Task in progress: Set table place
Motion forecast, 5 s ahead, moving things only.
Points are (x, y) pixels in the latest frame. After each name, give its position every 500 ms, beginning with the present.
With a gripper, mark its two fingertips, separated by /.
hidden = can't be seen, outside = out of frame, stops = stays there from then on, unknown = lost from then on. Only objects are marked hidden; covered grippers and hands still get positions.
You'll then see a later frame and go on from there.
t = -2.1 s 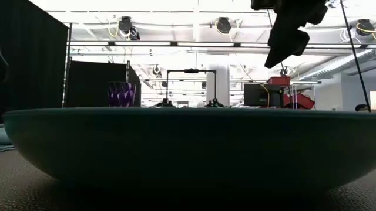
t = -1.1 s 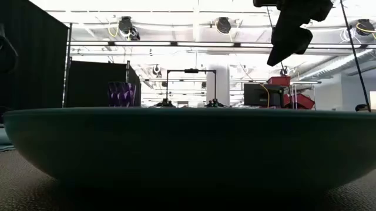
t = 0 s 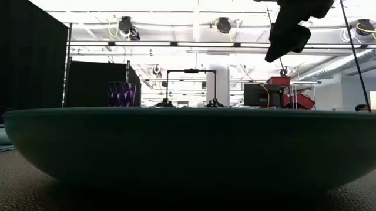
left gripper: outside (76, 26)/(73, 25) outside (80, 50)/(76, 49) outside outside outside outside outside outside outside
right gripper: (265, 59)/(270, 62) (269, 52)/(274, 55) (266, 51)/(271, 55) (270, 49)/(274, 52) (270, 45)/(274, 49) (270, 44)/(275, 48) (271, 44)/(276, 48) (271, 44)/(275, 48) (270, 43)/(274, 47) (268, 41)/(273, 45) (271, 39)/(276, 43)

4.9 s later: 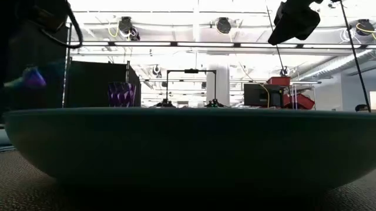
iridescent fork: (28, 80) (23, 94) hidden hidden hidden hidden hidden hidden (40, 110) hidden hidden
right gripper: (268, 41)/(273, 45) (285, 32)/(290, 36) (280, 26)/(286, 31) (279, 25)/(285, 30) (279, 24)/(284, 29) (278, 23)/(283, 28) (277, 22)/(283, 27) (277, 22)/(282, 27) (278, 22)/(283, 27) (281, 19)/(286, 24) (285, 15)/(291, 20)

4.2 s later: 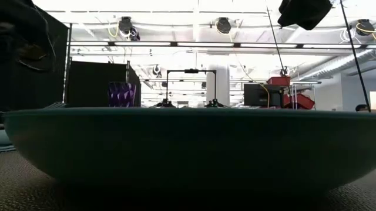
left gripper: outside outside outside outside outside (36, 72)/(42, 68) (101, 60)/(105, 58) (154, 40)/(156, 39) (155, 55)/(158, 53) (156, 72)/(159, 70) (83, 84)/(89, 81)
right gripper: (278, 22)/(283, 27) (283, 18)/(288, 23) (287, 13)/(293, 18) (289, 12)/(295, 16) (290, 13)/(295, 18) (291, 15)/(296, 21) outside (212, 70)/(215, 73) (263, 102)/(267, 104) (274, 111)/(279, 111) (259, 103)/(263, 104)

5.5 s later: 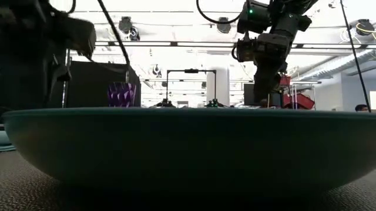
left gripper: (32, 122)/(46, 117) (26, 136)/(41, 133) (29, 137)/(47, 133) (50, 122)/(69, 116) (119, 79)/(125, 76) (162, 60)/(165, 57) (168, 61)/(170, 59) (167, 65)/(169, 62) (167, 65)/(169, 62) (165, 65)/(167, 62) (160, 53)/(162, 49)
right gripper: (254, 103)/(259, 103) (254, 103)/(258, 103) (253, 103)/(258, 103) (254, 103)/(259, 103) (256, 103)/(263, 104) (273, 117)/(283, 118) (272, 129)/(285, 131) (268, 140)/(281, 141) (272, 143)/(278, 143) (282, 143)/(288, 144) (310, 143)/(316, 144)

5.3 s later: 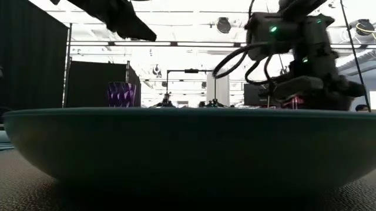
teal shallow bowl: (194, 151) (182, 153) (174, 154) (169, 154) stops
right gripper: (329, 144)/(335, 145) (375, 148)/(375, 148) (375, 149)/(375, 150) (375, 149)/(375, 149) (370, 150)/(375, 151) (361, 153)/(369, 154) (368, 153)/(372, 153) (375, 152)/(375, 153) (375, 151)/(375, 152) stops

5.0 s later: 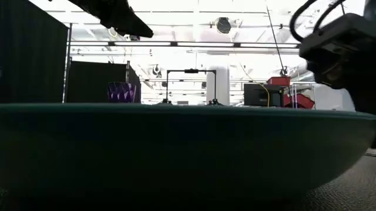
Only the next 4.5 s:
right gripper: (375, 149)/(375, 150) (343, 110)/(362, 114) (304, 105)/(312, 107) (289, 117)/(296, 118) (284, 130)/(297, 131) (290, 140)/(302, 141) (292, 143)/(299, 143) (316, 143)/(321, 144) (346, 143)/(348, 144) (375, 144)/(375, 145)

